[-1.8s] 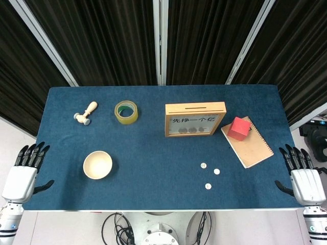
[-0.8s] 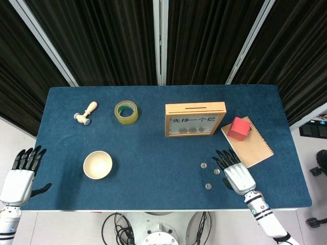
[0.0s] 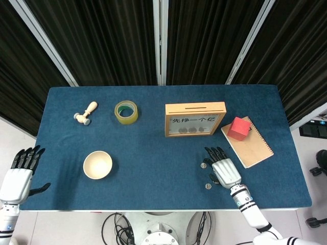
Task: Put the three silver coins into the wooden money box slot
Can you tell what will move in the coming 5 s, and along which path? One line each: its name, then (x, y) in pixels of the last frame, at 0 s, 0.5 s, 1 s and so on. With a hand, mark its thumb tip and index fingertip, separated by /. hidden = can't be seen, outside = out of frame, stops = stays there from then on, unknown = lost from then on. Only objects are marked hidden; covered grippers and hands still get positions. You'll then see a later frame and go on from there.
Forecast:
silver coin: (203, 165) (203, 165) (203, 165) (203, 165) (203, 165) (203, 165) (203, 165) (203, 164) (206, 157) (213, 129) (209, 104)
right robot hand: (209, 175)/(204, 161) (209, 173)/(203, 162) (208, 173)/(203, 162) (207, 171)/(202, 163) (205, 168)/(202, 163) (204, 167)/(202, 163) (205, 167)/(202, 163) (205, 165)/(203, 162) (207, 158)/(205, 155) (214, 131)/(213, 127) (211, 105)/(209, 102)

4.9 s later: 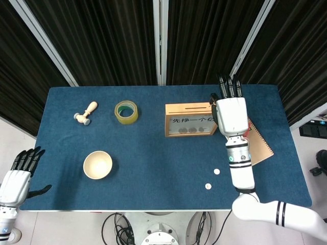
silver coin: (211, 104) (205, 105) (203, 106) (200, 107) (200, 108) (198, 129) stops
right robot hand: (213, 106)/(211, 102) (207, 106)/(205, 102) (204, 108)/(203, 104) (202, 108)/(200, 105) (202, 109)/(200, 105) (202, 110)/(201, 95) (205, 114)/(201, 89) (220, 137)/(212, 114) (232, 168)/(223, 151) (224, 179)/(217, 167) (220, 174)/(215, 167)

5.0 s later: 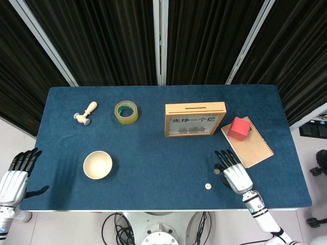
silver coin: (217, 171) (217, 171) (217, 171) (217, 171) (217, 171) (217, 170) (217, 170) (217, 170) (217, 168) (217, 145) (216, 110)
right robot hand: (220, 174)/(215, 167) (220, 174)/(215, 168) (220, 173)/(215, 168) (219, 173)/(214, 168) (218, 172)/(214, 169) (218, 171)/(214, 168) (218, 171)/(215, 167) (218, 171)/(216, 167) (219, 169)/(217, 166) (219, 147)/(218, 143) (218, 112)/(218, 108)

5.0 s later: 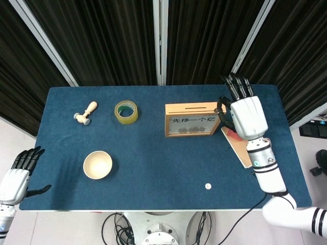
silver coin: (216, 110) (203, 103) (196, 106) (196, 107) (196, 108) (197, 109) (191, 119) (186, 130) stops
right robot hand: (218, 112)/(218, 108) (205, 105)/(204, 101) (198, 107)/(196, 104) (198, 108)/(196, 104) (198, 109)/(196, 106) (198, 109)/(197, 106) (198, 107)/(196, 95) (198, 106)/(193, 82) (205, 135)/(193, 108) (223, 188)/(203, 160) (224, 197)/(212, 179)

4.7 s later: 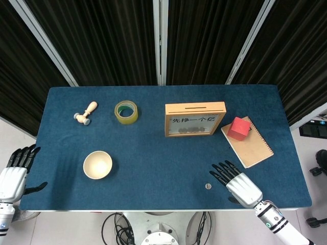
right robot hand: (228, 198)/(209, 171) (221, 196)/(212, 182) (217, 195)/(207, 184) (215, 193)/(207, 183) (215, 192)/(206, 183) (214, 191)/(206, 183) (212, 189)/(205, 183) (210, 188)/(205, 183) (209, 187)/(206, 183) (211, 190)/(206, 184) (210, 190)/(205, 184)

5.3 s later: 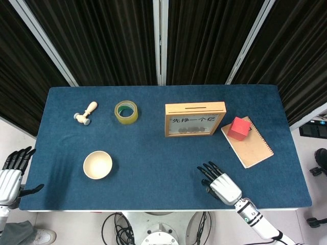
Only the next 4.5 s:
silver coin: (208, 189) (207, 190) (207, 179) (209, 136) (215, 100) (204, 103) (198, 106) (199, 108) (198, 114) (198, 126)
left robot hand: (44, 185)/(35, 149) (44, 184)/(36, 149) (45, 184)/(38, 149) (48, 185)/(41, 149) (49, 184)/(43, 149) (47, 184)/(40, 149) (46, 184)/(39, 149) (46, 185)/(39, 149) stops
right robot hand: (208, 191)/(203, 184) (208, 191)/(205, 187) (208, 181)/(206, 177) (212, 138)/(210, 134) (217, 102)/(216, 98) (206, 105)/(204, 101) (200, 107)/(198, 103) (200, 109)/(199, 105) (199, 109)/(197, 100) (198, 107)/(194, 87)

